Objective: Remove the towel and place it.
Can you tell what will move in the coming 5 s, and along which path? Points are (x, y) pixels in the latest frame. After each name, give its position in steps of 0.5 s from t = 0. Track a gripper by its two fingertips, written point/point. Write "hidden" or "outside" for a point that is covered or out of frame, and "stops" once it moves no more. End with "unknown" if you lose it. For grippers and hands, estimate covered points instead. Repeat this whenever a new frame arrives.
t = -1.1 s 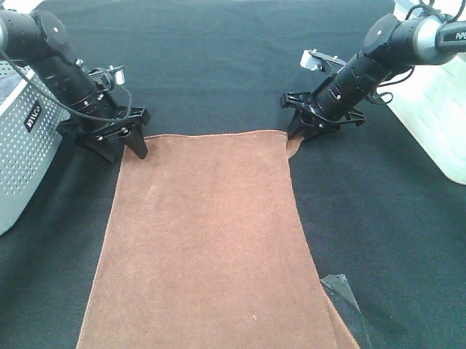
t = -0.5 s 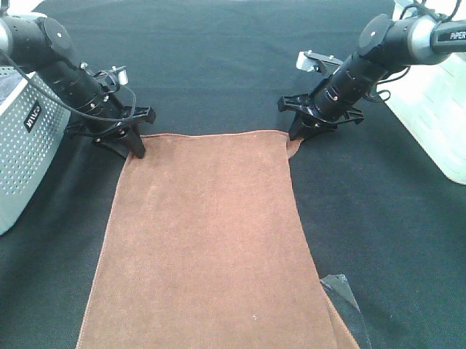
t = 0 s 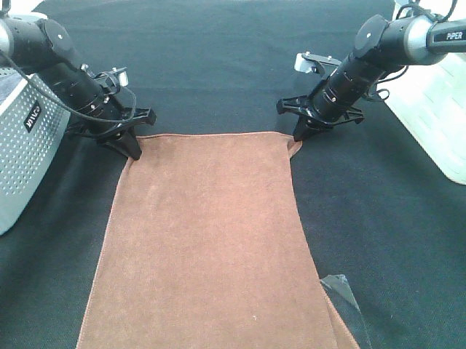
brown towel: (211, 249) (212, 248) (218, 238) (224, 228) (227, 218) (227, 213) (227, 218) (228, 226) (230, 222) (230, 224) (230, 229)
left gripper: (138, 158)/(135, 159) (138, 152)/(135, 153) (138, 129)/(135, 130) (138, 96)/(135, 98) (139, 74)/(136, 76) (140, 65)/(137, 67) (145, 67)/(142, 70) (153, 75)/(150, 78) (156, 74)/(153, 78) (159, 77)/(156, 81) (159, 90)/(157, 94)
right gripper: (295, 140)/(298, 140) (299, 139)/(302, 140) (302, 104)/(305, 105) (310, 84)/(313, 85) (309, 62)/(312, 64) (302, 45)/(305, 47) (297, 51)/(299, 54) (293, 64)/(296, 67) (298, 64)/(301, 68) (298, 68)/(301, 72) (296, 79)/(298, 83)

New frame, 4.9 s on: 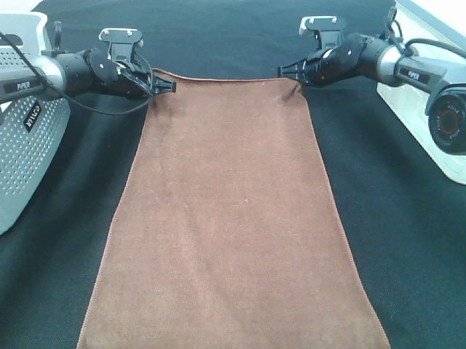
left gripper: (159, 89)/(157, 94) (160, 91)/(157, 95) (164, 78)/(160, 87) (134, 52)/(103, 51) (102, 30)/(45, 21) (68, 27)/(5, 21) outside outside outside outside outside
right gripper: (296, 79)/(299, 83) (294, 79)/(298, 83) (287, 67)/(296, 73) (313, 42)/(337, 46) (343, 16)/(378, 19) (387, 9)/(427, 15) (403, 25)/(450, 33) outside outside outside outside

